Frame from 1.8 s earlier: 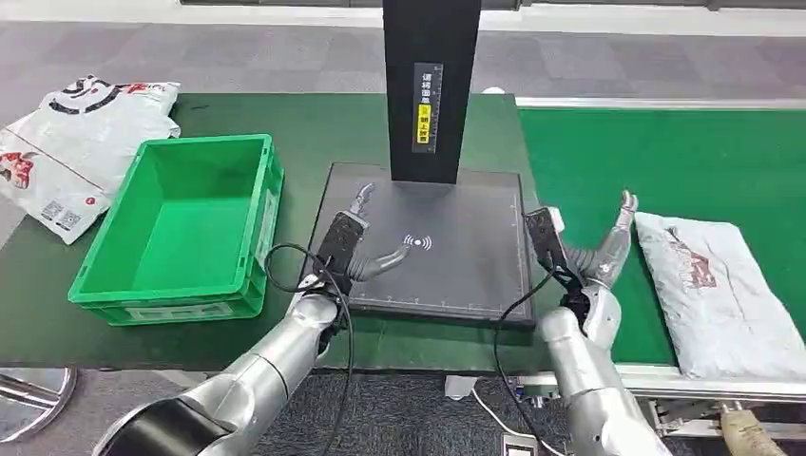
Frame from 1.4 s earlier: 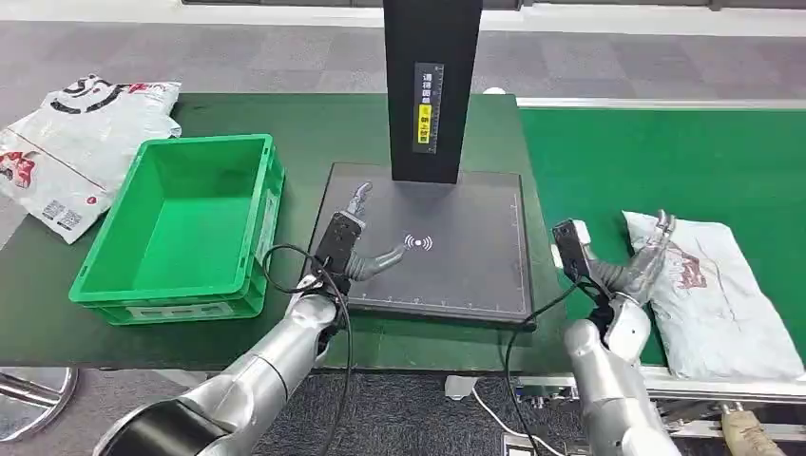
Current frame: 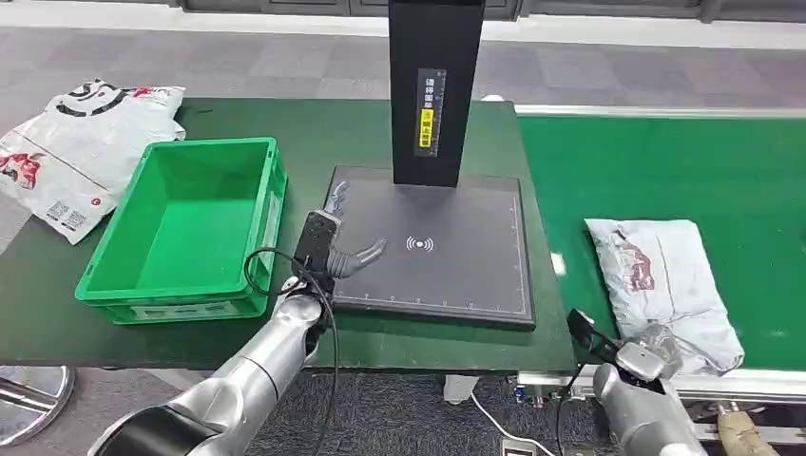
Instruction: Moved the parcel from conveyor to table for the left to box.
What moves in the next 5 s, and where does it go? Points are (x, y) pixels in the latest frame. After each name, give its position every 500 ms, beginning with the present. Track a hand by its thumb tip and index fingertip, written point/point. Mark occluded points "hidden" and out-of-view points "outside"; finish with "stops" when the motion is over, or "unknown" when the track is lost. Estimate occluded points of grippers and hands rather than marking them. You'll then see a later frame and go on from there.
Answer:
white mailer parcel with red print: (662, 293) (640, 276) (615, 221) (581, 188) (475, 203) (450, 213) (442, 237) (442, 244) (446, 248) (449, 253) (437, 249)
white mailer parcel with red print: hidden hidden hidden (801, 241) (797, 249) (794, 257) (790, 268) (787, 279) (783, 287) (780, 293) (776, 296)
left robot hand: (385, 241)/(346, 183) (375, 240)/(332, 186) (369, 244)/(327, 186) (381, 238)/(339, 179) (390, 234)/(347, 174) (391, 228)/(346, 170) (391, 211)/(344, 153) (414, 217)/(374, 151) (431, 254)/(414, 209) (442, 290)/(446, 268) (435, 280)/(437, 258)
right robot hand: (621, 350)/(656, 326) (621, 318)/(653, 302) (633, 260)/(670, 251) (602, 225)/(639, 211) (484, 236)/(502, 215) (454, 260)/(457, 224) (434, 254)/(468, 189) (489, 214)/(543, 176) (535, 193)/(596, 168) (564, 180)/(629, 159) (557, 178)/(623, 156)

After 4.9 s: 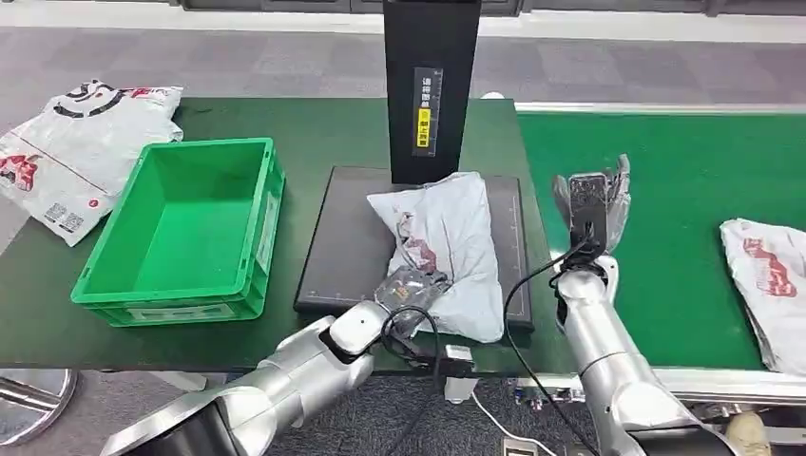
white mailer parcel with red print: (445, 256) (405, 224) (338, 156) (229, 145) (183, 185) (203, 205) (211, 217) stops
white mailer parcel with red print: (777, 296) (773, 296) (767, 297) (758, 297) (748, 297) (739, 297) (730, 298) (721, 298) (710, 298) (698, 298) (686, 297)
left robot hand: (438, 292)/(440, 273) (424, 232)/(426, 199) (355, 161)/(356, 121) (265, 136)/(261, 103) (241, 162)/(228, 122) (249, 148)/(200, 93) (252, 137)/(210, 86) (345, 190)/(314, 136) (402, 232)/(375, 169) (421, 246)/(394, 182) (420, 245)/(393, 182)
right robot hand: (558, 178)/(623, 156) (554, 180)/(620, 156) (559, 173)/(628, 151) (576, 186)/(645, 168) (578, 194)/(647, 177) (568, 206)/(634, 187) (564, 208)/(629, 186) (562, 206)/(628, 183) (574, 221)/(656, 193) (610, 247)/(707, 220) (638, 301)/(722, 277)

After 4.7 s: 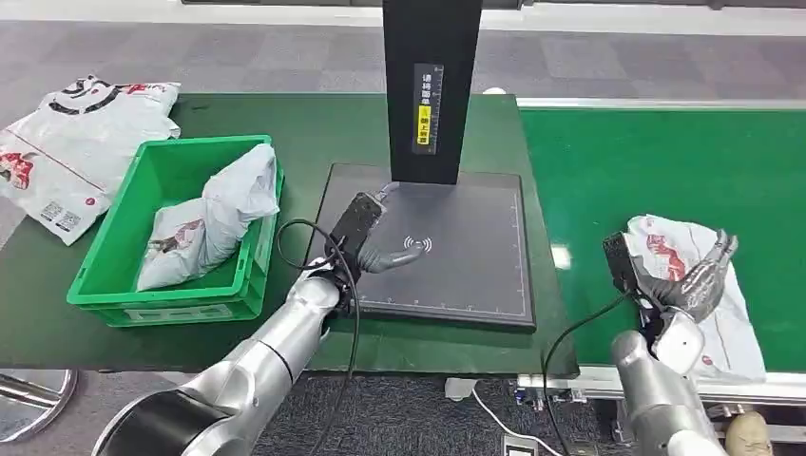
white mailer parcel with red print: (694, 297) (681, 296) (662, 276) (642, 257) (622, 237) (551, 192) (517, 171) (469, 214) (440, 244) stops
white mailer parcel with faded red print: hidden hidden hidden hidden hidden (801, 247) (800, 251) (797, 261) (794, 270) (791, 279) (787, 288)
left robot hand: (423, 248)/(397, 184) (418, 243)/(390, 181) (407, 242)/(377, 181) (395, 241)/(364, 181) (384, 239)/(350, 180) (378, 227)/(339, 168) (375, 220)/(335, 162) (366, 216)/(325, 154) (356, 207)/(310, 143) (370, 212)/(332, 152) (409, 256)/(396, 211)
right robot hand: (625, 254)/(723, 231) (646, 331)/(722, 309) (642, 313)/(701, 291) (638, 294)/(680, 273) (633, 276)/(659, 256) (590, 228)/(602, 203) (566, 208)/(570, 180) (477, 248)/(482, 225) (413, 267)/(436, 225) (433, 247)/(479, 177) (492, 218)/(549, 150)

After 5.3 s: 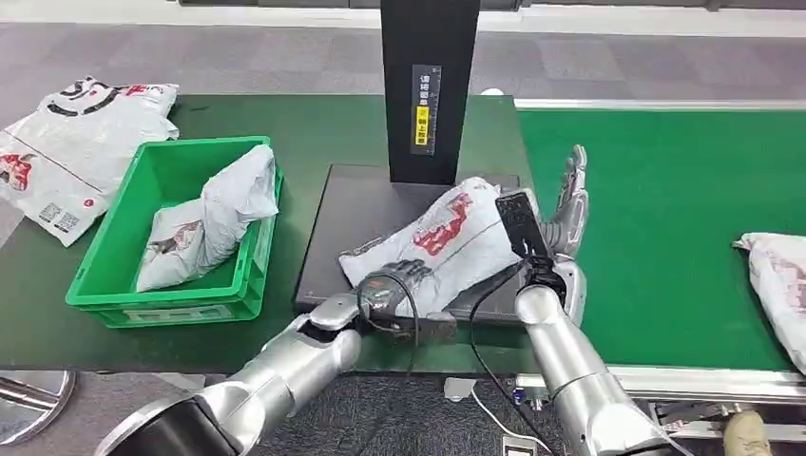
white mailer parcel with red print: (436, 248) (440, 248) (433, 234) (426, 217) (418, 198) (421, 211) (421, 220) (417, 228) (405, 202) (389, 152) (373, 102)
white mailer parcel with faded red print: (785, 293) (781, 302) (775, 303) (770, 305) (764, 307) (756, 308) (747, 309) (738, 311) (728, 311) (719, 312) (709, 312)
left robot hand: (426, 293)/(426, 265) (426, 295)/(426, 268) (420, 257)/(425, 226) (413, 227)/(420, 193) (404, 202)/(413, 165) (410, 215)/(418, 183) (415, 234)/(429, 205) (415, 258)/(427, 231) (403, 245)/(414, 218) (385, 202)/(396, 177) (366, 158)/(377, 136)
right robot hand: (519, 202)/(578, 146) (518, 189)/(576, 135) (518, 185)/(575, 136) (518, 184)/(574, 136) (518, 184)/(573, 135) (520, 185)/(576, 136) (521, 188)/(583, 139) (519, 191)/(586, 144) stops

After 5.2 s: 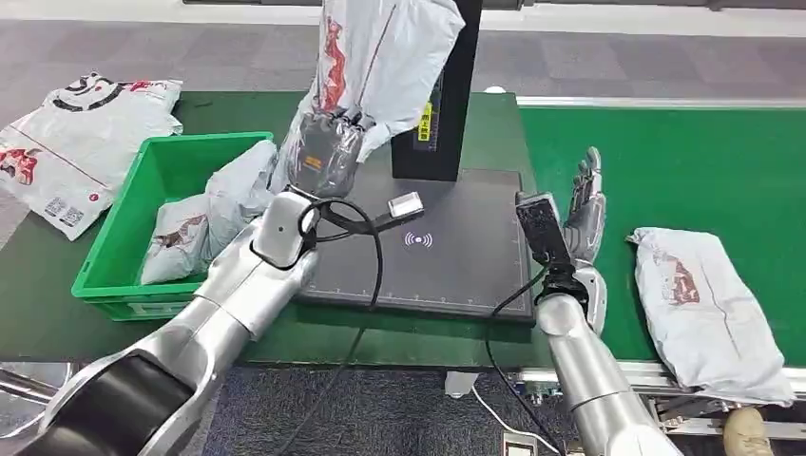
white mailer parcel with red print: (366, 82) (201, 104) (116, 153) (133, 204) (141, 216) stops
white mailer parcel with faded red print: (705, 312) (691, 311) (680, 311) (669, 312) (656, 311) (647, 312) (636, 311) (624, 309) (618, 301) (616, 281) (634, 219)
left robot hand: (359, 141)/(370, 120) (228, 143)/(227, 116) (163, 172)/(153, 148) (202, 187)/(187, 149) (204, 142)/(161, 94) (304, 184)/(271, 121) (370, 218)/(347, 152) (419, 243)/(404, 178) (423, 246)/(405, 181) (412, 245)/(391, 180) (396, 248)/(374, 183)
right robot hand: (520, 196)/(593, 149) (520, 198)/(590, 153) (518, 198)/(587, 155) (518, 214)/(587, 169) (519, 218)/(591, 171) (535, 220)/(615, 168) (563, 262)/(633, 224) (592, 313)/(649, 295) (602, 327)/(648, 312) (607, 319)/(646, 305) (619, 262)/(663, 252)

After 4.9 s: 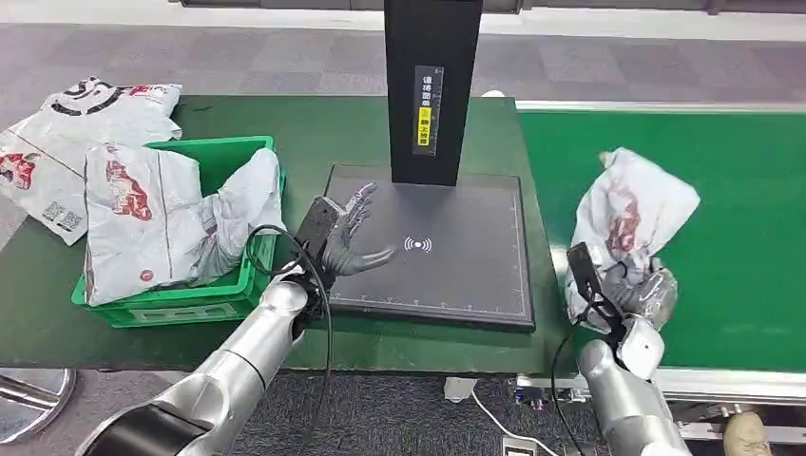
white mailer parcel with faded red print: (625, 233) (674, 161) (572, 200) (470, 238) (411, 262) (414, 266) (422, 279) (412, 286) (412, 247) (319, 201) (202, 156)
left robot hand: (395, 251)/(374, 185) (397, 239)/(375, 175) (397, 230)/(370, 165) (398, 220)/(365, 156) (404, 227)/(376, 171) (419, 258)/(412, 222) (431, 299)/(438, 274) (429, 304)/(434, 281) (423, 257)/(430, 230) (348, 204)/(351, 176) (255, 152)/(252, 123)
right robot hand: (613, 271)/(654, 261) (644, 225)/(701, 218) (563, 237)/(610, 213) (483, 249)/(519, 208) (452, 243)/(490, 195) (495, 211)/(553, 168) (514, 198)/(579, 158) (513, 201)/(577, 161) (515, 201)/(578, 162) (513, 198)/(576, 160) (509, 195)/(572, 158)

